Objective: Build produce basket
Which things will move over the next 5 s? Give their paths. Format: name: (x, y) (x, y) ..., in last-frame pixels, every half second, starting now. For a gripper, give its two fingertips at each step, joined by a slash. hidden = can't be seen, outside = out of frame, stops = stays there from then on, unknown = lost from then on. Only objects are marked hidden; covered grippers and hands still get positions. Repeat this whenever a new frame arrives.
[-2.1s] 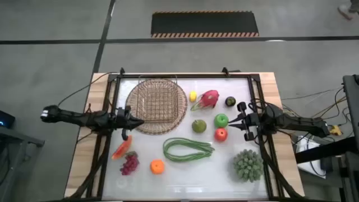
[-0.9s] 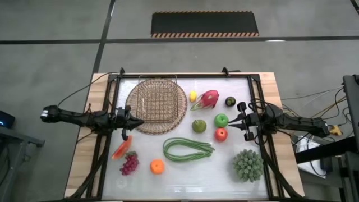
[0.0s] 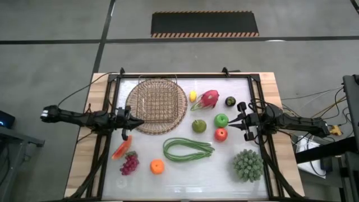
robot's left gripper: (145, 123)/(145, 123) (145, 123)/(145, 123) (133, 110)/(133, 110) (127, 106)/(127, 106) (150, 108)/(150, 108) (182, 126)/(182, 126) (191, 148)/(191, 148) (194, 159)/(194, 160) (193, 156)/(194, 164) (191, 156)/(192, 164) (190, 160)/(190, 160)
robot's right gripper: (228, 126)/(227, 125) (228, 126)/(227, 125) (227, 121)/(226, 119) (227, 112)/(227, 111) (233, 116)/(233, 114) (235, 123)/(234, 121) (235, 121)/(234, 120) (234, 122)/(233, 121) (232, 123)/(232, 122) stops

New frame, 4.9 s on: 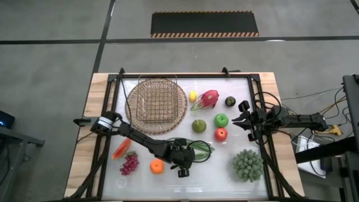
robot's left gripper: (191, 159)/(191, 160) (191, 158)/(191, 161) (189, 156)/(190, 164) (188, 158)/(188, 160) (192, 149)/(192, 150) (190, 141)/(191, 148) (191, 140)/(193, 150) (193, 139)/(194, 149) (193, 145)/(193, 148) (195, 144)/(195, 145) (194, 137)/(195, 141)

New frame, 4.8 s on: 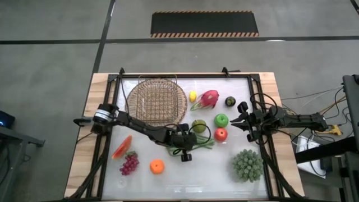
robot's left gripper: (194, 142)/(195, 143) (192, 132)/(194, 141) (192, 130)/(194, 140) (190, 132)/(192, 139) (193, 137)/(193, 137) (193, 141)/(193, 147) (195, 139)/(198, 152) (192, 135)/(195, 147) (190, 133)/(194, 144) (191, 140)/(191, 142) (193, 142)/(193, 142)

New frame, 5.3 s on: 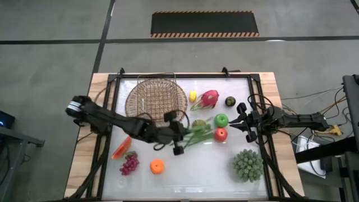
green long beans: (185, 136) (168, 103) (166, 89) (164, 75) (161, 67) (159, 82) (158, 88) (159, 90) (160, 92) (161, 94) (160, 99)
robot's left gripper: (191, 129)/(191, 130) (173, 88)/(173, 89) (149, 43)/(149, 44) (139, 26)/(140, 27) (168, 61)/(168, 61) (146, 65)/(147, 65) (161, 80)/(162, 80) (163, 87)/(163, 87) (160, 68)/(161, 68) (159, 77)/(160, 77) (158, 86)/(159, 86)

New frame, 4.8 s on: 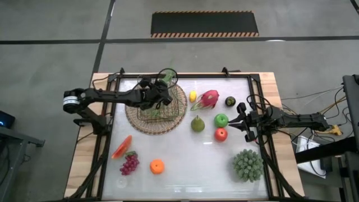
robot's left gripper: (162, 84)/(163, 84) (157, 91)/(157, 91) (151, 88)/(157, 92) (168, 94)/(174, 101) (179, 146)/(177, 157) (175, 136)/(173, 146) (164, 112)/(164, 122) (157, 109)/(159, 120) (150, 104)/(153, 114) stops
robot's right gripper: (228, 126)/(227, 125) (228, 126)/(227, 124) (228, 126)/(227, 124) (228, 126)/(227, 124) (228, 126)/(228, 124) (230, 121)/(230, 120) (228, 110)/(228, 109) (214, 112)/(214, 111) (202, 119)/(203, 113) (196, 122)/(198, 114) (192, 125)/(193, 119)

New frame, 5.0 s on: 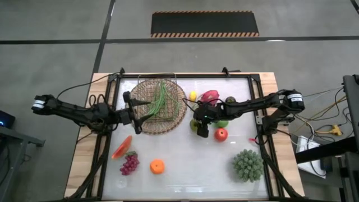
green pear: (197, 125) (196, 122) (177, 99) (159, 87) (153, 87) (150, 89) stops
robot's left gripper: (151, 103)/(154, 113) (150, 101)/(154, 111) (143, 91)/(149, 100) (143, 91)/(149, 100) (143, 90)/(149, 100) (143, 90)/(149, 100) (143, 91)/(149, 100) (144, 91)/(150, 101) (149, 94)/(154, 104) (156, 99)/(161, 109) (159, 117)/(161, 127)
robot's right gripper: (192, 125)/(193, 119) (192, 121)/(192, 117) (178, 95)/(179, 90) (156, 82)/(157, 78) (147, 82)/(149, 79) (148, 84)/(151, 79) (151, 84)/(154, 79) (172, 99)/(173, 93) (187, 124)/(187, 119) (195, 132)/(194, 128) (201, 132)/(200, 129)

